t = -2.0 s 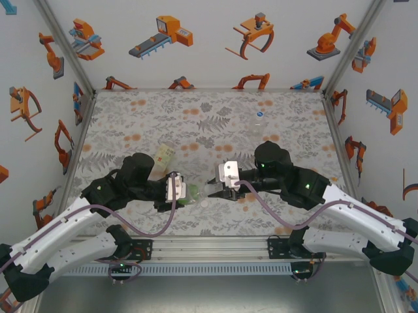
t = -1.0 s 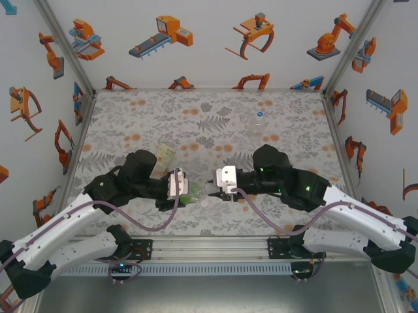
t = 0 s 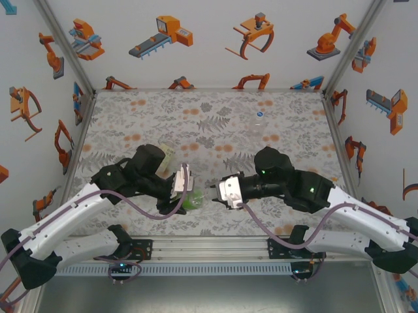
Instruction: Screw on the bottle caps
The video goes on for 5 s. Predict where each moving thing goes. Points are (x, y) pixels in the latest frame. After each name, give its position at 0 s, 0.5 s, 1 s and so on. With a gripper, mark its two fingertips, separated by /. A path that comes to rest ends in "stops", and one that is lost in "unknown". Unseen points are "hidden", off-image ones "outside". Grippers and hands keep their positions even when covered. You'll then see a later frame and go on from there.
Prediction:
clear bottle with green label: (194, 199) (193, 198) (191, 192) (190, 182) (194, 176) (194, 174) (195, 175) (195, 185) (195, 198) (194, 204) (196, 196)
robot's left gripper: (195, 195)/(193, 209) (193, 193)/(191, 208) (190, 186)/(189, 201) (190, 177)/(192, 192) (198, 170)/(200, 185) (197, 169)/(199, 184) (197, 168)/(200, 183) (197, 176)/(198, 192) (193, 199)/(190, 213) stops
robot's right gripper: (208, 201)/(206, 189) (207, 198)/(207, 187) (202, 184)/(204, 175) (208, 163)/(213, 162) (220, 154)/(225, 156) (219, 153)/(224, 154) (215, 152)/(225, 152) (219, 157)/(231, 148) (214, 202)/(213, 182) (209, 203)/(207, 189) (208, 199)/(208, 187)

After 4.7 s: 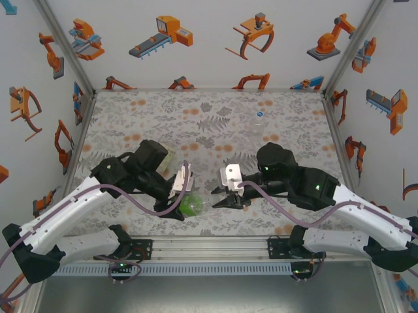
clear bottle with green label: (194, 204) (197, 191) (200, 179) (201, 175) (200, 184) (200, 190) (199, 196) (197, 190) (196, 178) (197, 175) (197, 184)
robot's left gripper: (195, 201)/(191, 215) (194, 189)/(193, 204) (198, 167)/(201, 181) (201, 168)/(203, 183) (202, 182)/(201, 197) (201, 192)/(198, 207) (201, 193)/(198, 208) (198, 187)/(196, 202) (194, 173)/(197, 188) (198, 170)/(201, 184) (201, 181)/(200, 196)
robot's right gripper: (208, 202)/(207, 191) (208, 183)/(211, 174) (224, 149)/(229, 152) (228, 144)/(237, 149) (225, 158)/(233, 149) (217, 194)/(216, 176) (215, 194)/(214, 182) (211, 183)/(212, 173) (212, 154)/(218, 156) (215, 147)/(223, 150) (216, 170)/(222, 154)

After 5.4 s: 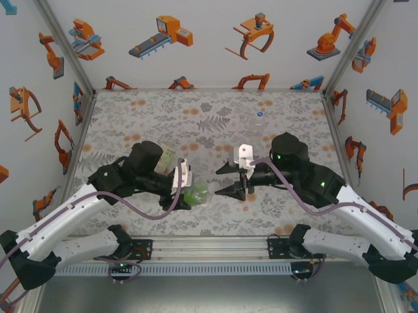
clear bottle with green label: (197, 194) (197, 193) (197, 193) (194, 184) (194, 179) (203, 169) (217, 153) (231, 136) (230, 134) stops
robot's left gripper: (198, 189)/(196, 204) (198, 190)/(196, 205) (198, 190)/(196, 205) (194, 177)/(195, 192) (190, 169)/(194, 184) (187, 158)/(196, 182) (167, 149)/(183, 164) (159, 155)/(178, 163) (158, 156)/(177, 163) stops
robot's right gripper: (213, 186)/(213, 169) (211, 191)/(210, 177) (210, 189)/(210, 178) (209, 162)/(215, 159) (213, 153)/(218, 155) (221, 152)/(228, 154) (226, 133)/(235, 132) (228, 115)/(235, 113) (227, 108)/(234, 107) (226, 108)/(234, 106) (226, 105)/(236, 103)

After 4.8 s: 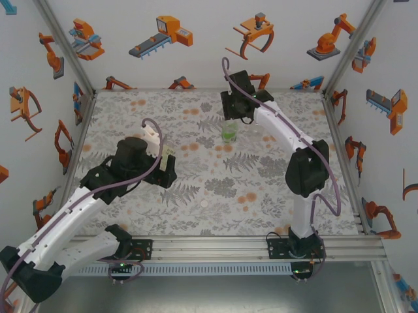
clear bottle with pale yellow label: (162, 159) (162, 159) (162, 159) (162, 159) (160, 156) (159, 151) (161, 147) (153, 155) (151, 152) stops
robot's left gripper: (158, 157)/(177, 164) (151, 157)/(170, 162) (155, 154)/(172, 159) (160, 153)/(173, 158) (161, 153)/(173, 157) (156, 141)/(168, 145) (160, 141)/(169, 149) (152, 144)/(162, 155) (148, 141)/(159, 150) stops
robot's right gripper: (225, 106)/(235, 104) (232, 102)/(243, 101) (243, 113)/(255, 112) (248, 116)/(260, 115) (250, 117)/(261, 116) (229, 132)/(239, 130) (207, 154)/(217, 150) (203, 183)/(212, 179) (198, 191)/(207, 188) (196, 195)/(206, 191) (196, 196)/(205, 192)

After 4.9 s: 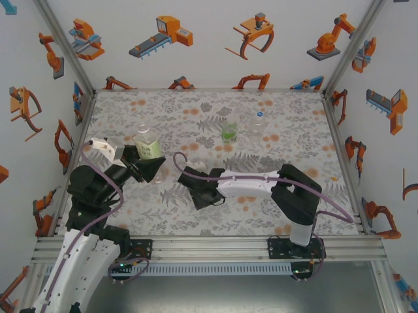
clear bottle with pale yellow label: (150, 151) (150, 151) (150, 151) (150, 151) (150, 151) (151, 152) (151, 152) (163, 165) (175, 178) (184, 187) (188, 191)
white bottle cap: hidden hidden hidden hidden hidden hidden hidden hidden hidden (215, 181) (211, 189)
robot's left gripper: (147, 141)/(158, 151) (147, 141)/(158, 150) (147, 141)/(158, 150) (147, 141)/(158, 150) (148, 142)/(158, 151) (148, 142)/(159, 151) (149, 142)/(159, 151) (160, 150)/(168, 161) (181, 171)/(182, 188) (189, 182)/(188, 200) (190, 185)/(189, 202)
robot's right gripper: (196, 196)/(206, 192) (196, 195)/(204, 192) (196, 195)/(204, 192) (197, 195)/(204, 192) (195, 195)/(203, 192) (195, 195)/(202, 193) (195, 194)/(202, 192) (198, 175)/(205, 173) (207, 173)/(211, 165) (210, 187)/(210, 177) (207, 195)/(205, 185)

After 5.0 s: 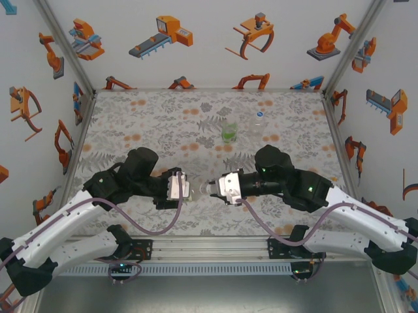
clear bottle with pale yellow label: (188, 191) (189, 192) (190, 194) (191, 199) (191, 203) (191, 200) (193, 193) (195, 186) (180, 163) (176, 159) (174, 160)
white bottle cap: (211, 189) (209, 190) (210, 193) (211, 197) (212, 201) (210, 200) (211, 197) (213, 194) (215, 185) hidden hidden
robot's left gripper: (190, 185)/(189, 202) (192, 186)/(191, 204) (194, 189)/(192, 206) (196, 192)/(193, 210) (198, 197)/(193, 213) (197, 193)/(193, 210) (199, 187)/(196, 205) (200, 179)/(199, 196) (180, 158)/(187, 171) (175, 153)/(184, 165) (174, 154)/(183, 167)
robot's right gripper: (207, 195)/(205, 185) (205, 197)/(203, 187) (205, 200)/(203, 190) (208, 206)/(205, 196) (210, 211)/(206, 202) (207, 208)/(205, 198) (211, 203)/(210, 192) (211, 201)/(211, 190) (209, 186)/(212, 178) (207, 188)/(212, 183) (204, 193)/(210, 186)

